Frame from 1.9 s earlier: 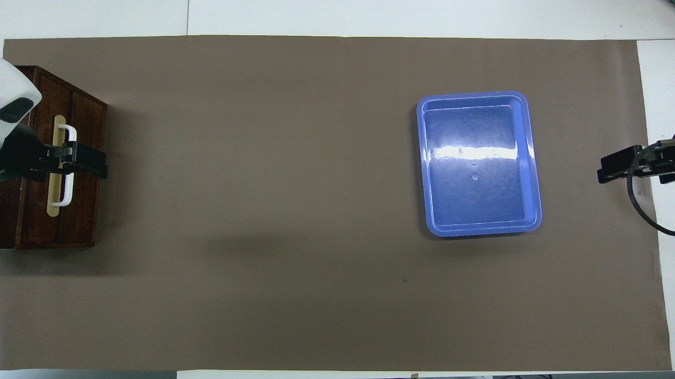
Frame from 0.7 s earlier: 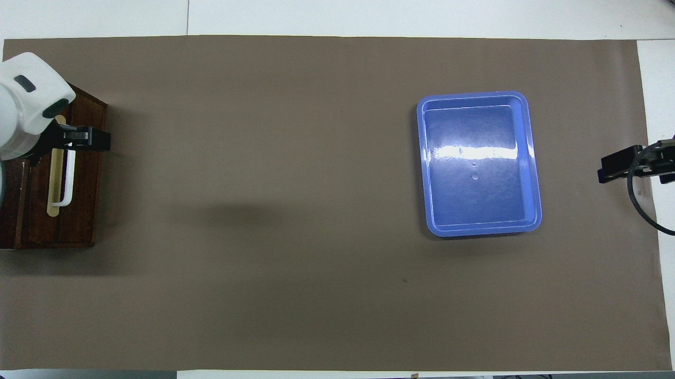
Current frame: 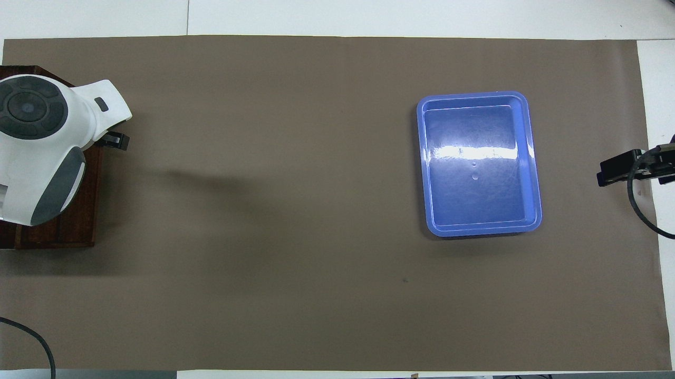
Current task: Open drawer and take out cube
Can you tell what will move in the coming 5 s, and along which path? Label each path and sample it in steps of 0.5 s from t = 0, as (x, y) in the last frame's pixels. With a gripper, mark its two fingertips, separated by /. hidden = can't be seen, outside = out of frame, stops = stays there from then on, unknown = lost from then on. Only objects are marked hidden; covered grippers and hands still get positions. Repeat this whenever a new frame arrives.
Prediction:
wooden drawer with white handle: (15, 161) (16, 161) (40, 160) (60, 160) (78, 160) (89, 160) stops
robot's left gripper: (109, 142)/(59, 129) (113, 158)/(65, 147) (144, 154)/(98, 143) (170, 153)/(126, 143) (190, 152)/(147, 144) (200, 153)/(157, 146) (186, 135)/(138, 131) (82, 116)/(43, 150) (65, 141)/(54, 186) (77, 160)/(74, 203) (83, 170)/(81, 198)
robot's right gripper: (655, 182)/(600, 188) (655, 185)/(600, 192) (656, 186)/(601, 193) (658, 186)/(603, 193) (658, 187)/(603, 193) (658, 186)/(603, 193) (658, 186)/(603, 193) (658, 186)/(604, 193) (658, 186)/(604, 193) (653, 184)/(602, 198) (619, 187)/(577, 209)

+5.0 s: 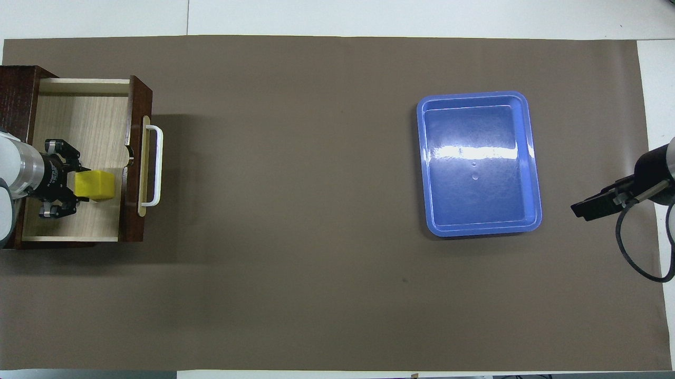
yellow cube: (95, 185) (82, 168) (178, 167) (280, 199) (323, 224) (339, 233) (341, 235) (344, 236) (346, 237) (348, 238) (351, 241)
robot's left gripper: (83, 169)/(81, 198) (61, 153)/(60, 181) (164, 152)/(168, 183) (262, 187)/(271, 215) (306, 212)/(316, 238) (327, 226)/(336, 253) (330, 224)/(339, 251) (331, 224)/(340, 251) (332, 225)/(341, 252) (333, 227)/(343, 253) (337, 231)/(346, 257)
robot's right gripper: (621, 187)/(578, 209) (570, 189)/(538, 222) (503, 182)/(491, 229) (428, 194)/(432, 242) (391, 200)/(405, 245) (371, 200)/(390, 244) (365, 217)/(389, 257) (357, 210)/(379, 252) (349, 218)/(371, 260) (351, 221)/(373, 263) (355, 226)/(376, 268)

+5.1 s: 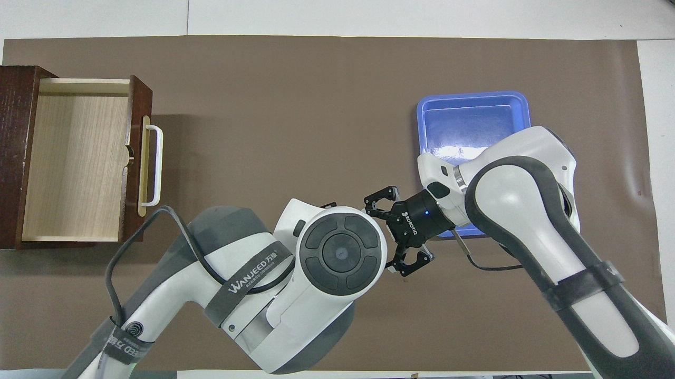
yellow cube: (352, 242) (351, 242) (351, 242) (350, 244) (363, 239) (415, 224) (468, 199) (480, 192) (480, 181) (479, 173) (479, 171)
robot's left gripper: (337, 231)/(346, 257) (335, 235)/(345, 262) (334, 235)/(344, 262) (325, 218)/(342, 264) (287, 187)/(301, 233) (212, 142)/(217, 186) (169, 130)/(170, 172) (141, 122)/(139, 164) stops
robot's right gripper: (355, 226)/(376, 268) (352, 230)/(364, 255) (352, 230)/(363, 255) (349, 232)/(361, 258) (360, 225)/(372, 251) (415, 210)/(424, 235) (472, 187)/(477, 212) (482, 182)/(485, 204) (483, 169)/(484, 191) (482, 160)/(484, 182) (482, 160)/(484, 183)

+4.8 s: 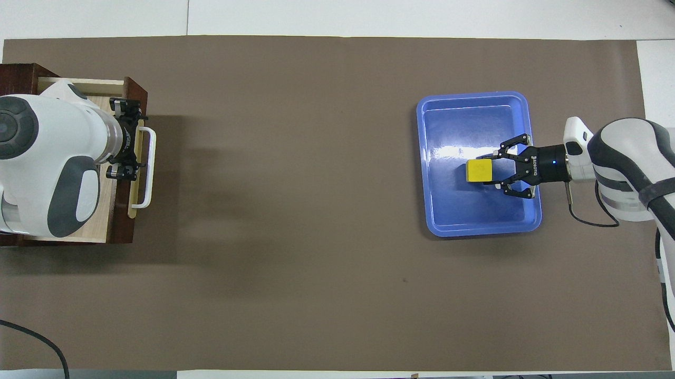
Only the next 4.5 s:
wooden drawer with white handle: (81, 160) (81, 160) (80, 162) (80, 162) (57, 161) (27, 162) (15, 162) stops
robot's left gripper: (139, 118)/(138, 161) (141, 118)/(139, 160) (134, 115)/(121, 159) (129, 122)/(123, 165) (107, 118)/(103, 162) (42, 118)/(36, 163) (39, 114)/(38, 161) (65, 121)/(57, 168) (83, 155)/(34, 183) (100, 187)/(44, 196)
robot's right gripper: (482, 161)/(483, 182) (486, 153)/(489, 190) (493, 149)/(495, 186) (513, 130)/(511, 169) (558, 123)/(538, 164) (630, 170)/(584, 197) (653, 183)/(595, 192) (658, 190)/(599, 194) (666, 186)/(606, 189) (668, 178)/(607, 182)

